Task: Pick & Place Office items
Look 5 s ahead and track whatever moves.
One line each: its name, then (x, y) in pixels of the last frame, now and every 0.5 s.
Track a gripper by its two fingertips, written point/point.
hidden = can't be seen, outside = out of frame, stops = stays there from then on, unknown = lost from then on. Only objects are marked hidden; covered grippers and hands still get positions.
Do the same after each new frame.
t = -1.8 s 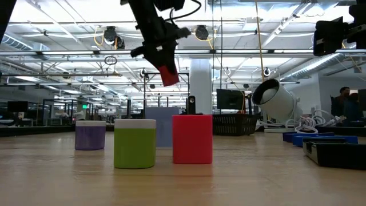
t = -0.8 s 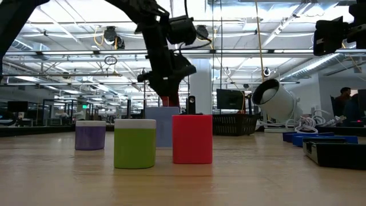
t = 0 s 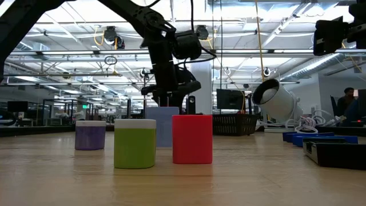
robot's left gripper: (174, 117)/(180, 117) (175, 116)/(186, 116) (177, 111)/(186, 112) (175, 87)/(181, 86) (184, 33)/(185, 24) outside outside outside (52, 125)/(58, 101) (43, 142)/(24, 134) (90, 131)/(71, 132)

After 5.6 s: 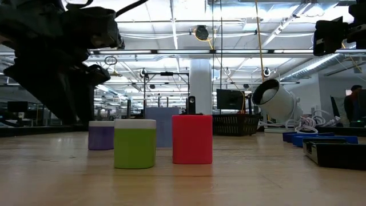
purple and white charger: (102, 135) (104, 135) (104, 135) (104, 135) (106, 134) (112, 123) (156, 92) (152, 106) (149, 114) hidden hidden
robot's left gripper: (95, 126)/(77, 126) (111, 122)/(89, 124) (122, 138)/(95, 150) (128, 134)/(105, 143) (126, 139)/(107, 143) (124, 127)/(117, 128) (160, 96)/(161, 96) (157, 112)/(160, 112) (156, 119)/(160, 119) (156, 132)/(161, 133) (159, 130)/(164, 130)

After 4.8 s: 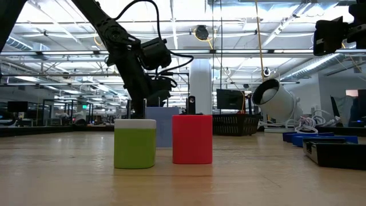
robot's left gripper: (159, 131)/(164, 132) (161, 117)/(166, 117) (168, 78)/(170, 73) (177, 29)/(168, 13) (162, 78)/(150, 65) (176, 107)/(168, 107) (166, 106)/(159, 106) (150, 14)/outside (151, 62)/(150, 54) (162, 92)/(166, 87) (148, 5)/outside

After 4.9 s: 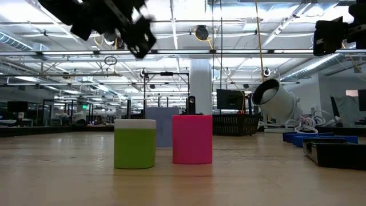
robot's left gripper: (153, 18)/outside outside outside (166, 28)/(160, 10) (172, 96)/(164, 88) (177, 121)/(172, 121) (178, 118)/(175, 119) (172, 123)/(169, 124) (173, 123)/(169, 124) (177, 116)/(174, 117) (172, 120)/(169, 121)

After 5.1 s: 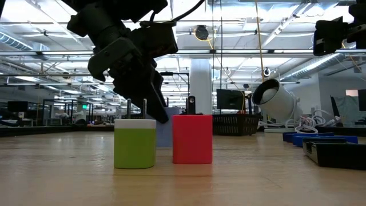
large blue-grey charger: (162, 126) (162, 126) (165, 96) (166, 37) (156, 1) hidden hidden (138, 15) (135, 41) (140, 56) (145, 72)
robot's left gripper: (172, 120)/(169, 121) (172, 120)/(169, 121) (174, 102)/(172, 101) (166, 15)/(164, 7) outside outside outside (140, 19)/(140, 11) (137, 40)/(140, 36) (139, 54)/(143, 53) (147, 68)/(151, 67)

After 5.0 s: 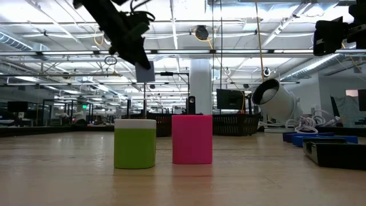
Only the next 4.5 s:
large blue-grey charger: (145, 72) (148, 86) (151, 100) (154, 111) (155, 112) (155, 111) (155, 111) hidden hidden hidden
robot's left gripper: (147, 68)/(151, 67) (150, 94)/(154, 94) (155, 105)/(159, 106) (158, 107)/(162, 107) (158, 107)/(162, 108) (157, 106)/(161, 107) (156, 109)/(160, 110) (153, 115)/(158, 116) (154, 111)/(162, 113) (154, 72)/(163, 68)

